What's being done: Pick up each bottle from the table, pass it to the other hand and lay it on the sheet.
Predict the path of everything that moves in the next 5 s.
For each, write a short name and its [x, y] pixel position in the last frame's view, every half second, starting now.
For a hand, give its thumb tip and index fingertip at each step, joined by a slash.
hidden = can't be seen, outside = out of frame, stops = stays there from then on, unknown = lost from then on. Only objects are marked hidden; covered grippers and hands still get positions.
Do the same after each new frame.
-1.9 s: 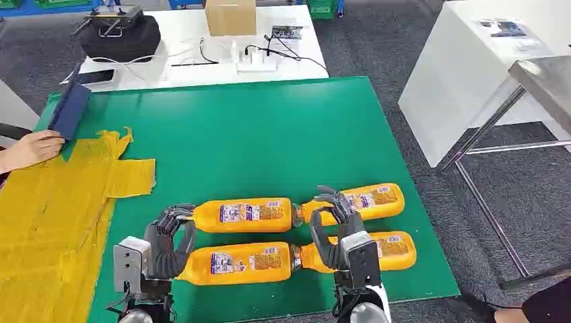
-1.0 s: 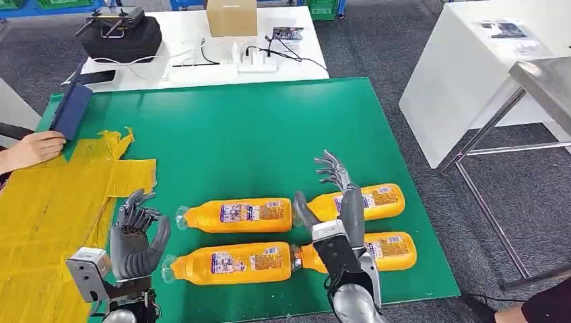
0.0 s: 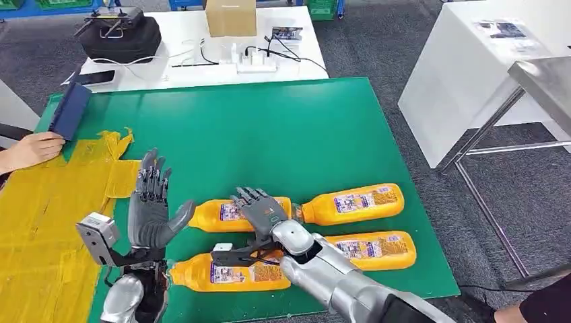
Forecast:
orange detergent bottle: [237, 215] [244, 207] [244, 187] [266, 159] [251, 170] [226, 190] [202, 211] [176, 201] [157, 194] [149, 192] [141, 189]
orange detergent bottle: [230, 270] [230, 268] [230, 268] [230, 268] [230, 268] [230, 268] [230, 268] [230, 268] [230, 265] [229, 259] [229, 253]
left robot hand: [192, 203]/[170, 169] [197, 200]/[175, 170] [199, 207]/[176, 176] [209, 224]/[203, 182] [217, 227]/[208, 182] [225, 225]/[208, 180] [232, 224]/[209, 178] [205, 203]/[181, 169] [184, 192]/[164, 163] [174, 195]/[160, 160] [164, 198]/[156, 156]
right robot hand: [245, 235]/[232, 196] [252, 228]/[248, 189] [257, 214]/[258, 175] [266, 194]/[287, 161] [255, 206]/[272, 168] [240, 226]/[246, 180] [225, 245]/[220, 192] [220, 257]/[221, 200] [222, 264]/[225, 207] [235, 267]/[232, 213] [248, 269]/[239, 220]

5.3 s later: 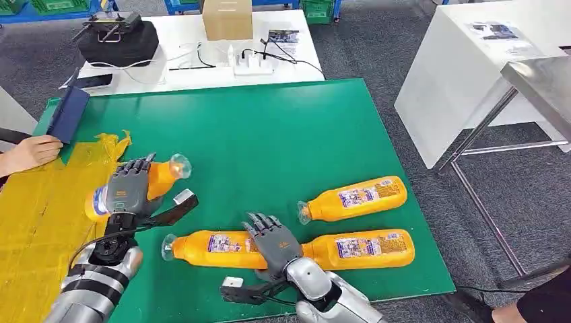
orange detergent bottle: [137, 187] [147, 161] [154, 153] [143, 124] [118, 73] [112, 67] [116, 74] [118, 77] [118, 77] [118, 77] [123, 76]
orange detergent bottle: [228, 249] [228, 245] [233, 227] [247, 190] [242, 169] [208, 185] [198, 193] [171, 196] [131, 196] [91, 195] [90, 200]
left robot hand: [158, 200]/[153, 154] [157, 194]/[159, 163] [166, 189]/[157, 163] [177, 191]/[165, 160] [191, 201]/[195, 158] [209, 205]/[210, 155] [213, 206]/[209, 164] [193, 206]/[189, 169] [157, 205]/[155, 170] [121, 204]/[122, 171] [121, 208]/[124, 177]
right robot hand: [255, 270]/[244, 224] [254, 267]/[243, 225] [258, 257]/[254, 213] [266, 232]/[277, 185] [258, 213]/[278, 166] [237, 224]/[247, 173] [231, 228]/[236, 176] [248, 225]/[254, 171] [281, 217]/[292, 161] [315, 209]/[331, 151] [341, 199]/[357, 143]
human hand: [55, 137]/[62, 145] [54, 135]/[62, 142] [85, 138]/[91, 153] [103, 118]/[121, 139] [93, 80]/[129, 92] [100, 90]/[125, 92] [80, 119]/[93, 120] [70, 130]/[79, 132] [67, 131]/[76, 134] [65, 131]/[73, 136] [69, 130]/[77, 136]

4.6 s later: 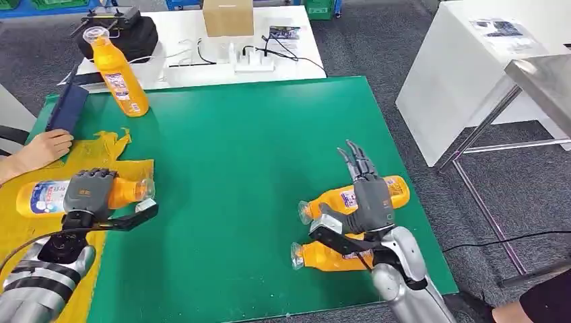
orange detergent bottle: [83, 195] [92, 202] [122, 193] [124, 198] [94, 174] [64, 151] [65, 133] [88, 119] [111, 105] [114, 100] [113, 100]
orange detergent bottle: [357, 198] [359, 200] [359, 200] [359, 200] [350, 194] [342, 189] [313, 189] [270, 194] [227, 199] [219, 201] [171, 177]
orange detergent bottle: [357, 251] [359, 252] [359, 252] [359, 253] [350, 251] [342, 250] [338, 249] stops
left robot hand: [114, 203]/[115, 171] [123, 210]/[126, 178] [145, 196]/[152, 163] [170, 187]/[173, 135] [196, 200]/[187, 138] [222, 212]/[201, 141] [234, 219]/[210, 147] [237, 222]/[217, 154] [239, 225]/[224, 161] [244, 223]/[228, 167] [197, 197]/[184, 146]
right robot hand: [321, 207]/[338, 149] [346, 197]/[362, 142] [368, 202]/[371, 148] [378, 212]/[383, 174] [367, 210]/[373, 174] [356, 207]/[363, 173] [327, 214]/[334, 177] [285, 226]/[292, 185] [244, 238]/[249, 192] [230, 244]/[244, 198] [262, 254]/[263, 195]
human hand: [64, 131]/[72, 137] [70, 129]/[79, 136] [70, 128]/[79, 135] [74, 139]/[89, 150] [71, 149]/[92, 161] [69, 159]/[95, 173] [78, 155]/[106, 168] [95, 142]/[123, 152] [113, 129]/[139, 135] [100, 114]/[117, 123] outside

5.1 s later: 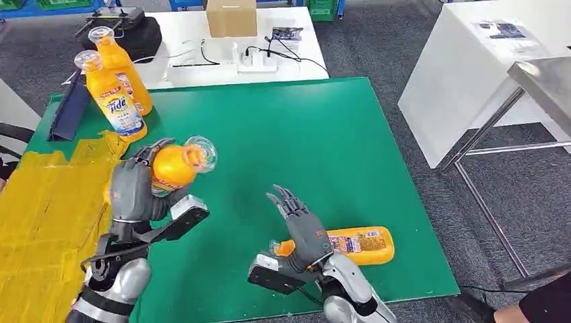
orange detergent bottle: [159, 171] [114, 183] [102, 204] [111, 195] [112, 195] [114, 196] [116, 196] [116, 196] [91, 167] [53, 106] [55, 67]
orange detergent bottle: [335, 247] [342, 246] [349, 241] [350, 240] [345, 223] [340, 206] [335, 189] [283, 187] [242, 189] [228, 193] [228, 195]
left robot hand: [186, 191]/[173, 140] [143, 189]/[143, 152] [130, 205]/[130, 170] [128, 201]/[123, 170] [153, 205]/[142, 164] [179, 210]/[160, 159] [205, 214]/[178, 153] [221, 218]/[199, 152] [234, 220]/[216, 150] [239, 218]/[225, 152] [241, 212]/[233, 161]
right robot hand: [270, 256]/[268, 195] [302, 266]/[297, 210] [321, 264]/[319, 212] [335, 261]/[332, 209] [333, 243]/[334, 198] [330, 226]/[335, 187] [327, 209]/[337, 176] [286, 212]/[294, 174] [252, 218]/[259, 174] [238, 225]/[245, 178] [235, 228]/[245, 180]
human hand: outside outside outside outside outside outside outside outside [50, 152]/[76, 173] [38, 115]/[88, 131] [54, 75]/[86, 80]

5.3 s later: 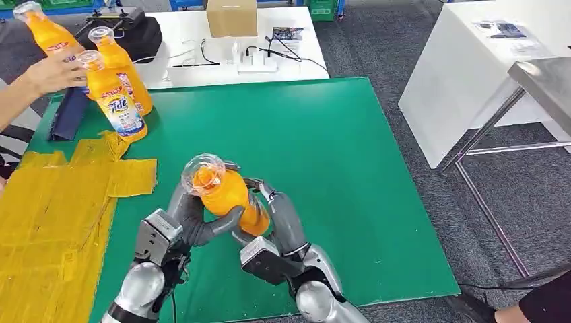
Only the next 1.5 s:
orange detergent bottle: [55, 43] [79, 50] [81, 54] [84, 58]
orange detergent bottle: [227, 196] [155, 165] [124, 191] [92, 217]
left robot hand: [242, 209]/[238, 167] [186, 167]/[161, 129] [161, 191]/[147, 151] [137, 214]/[133, 173]
right robot hand: [234, 230]/[245, 181] [255, 221]/[293, 153] [277, 217]/[318, 159] [299, 212]/[343, 165]
human hand: [64, 52]/[85, 50] [71, 60]/[95, 66] stops

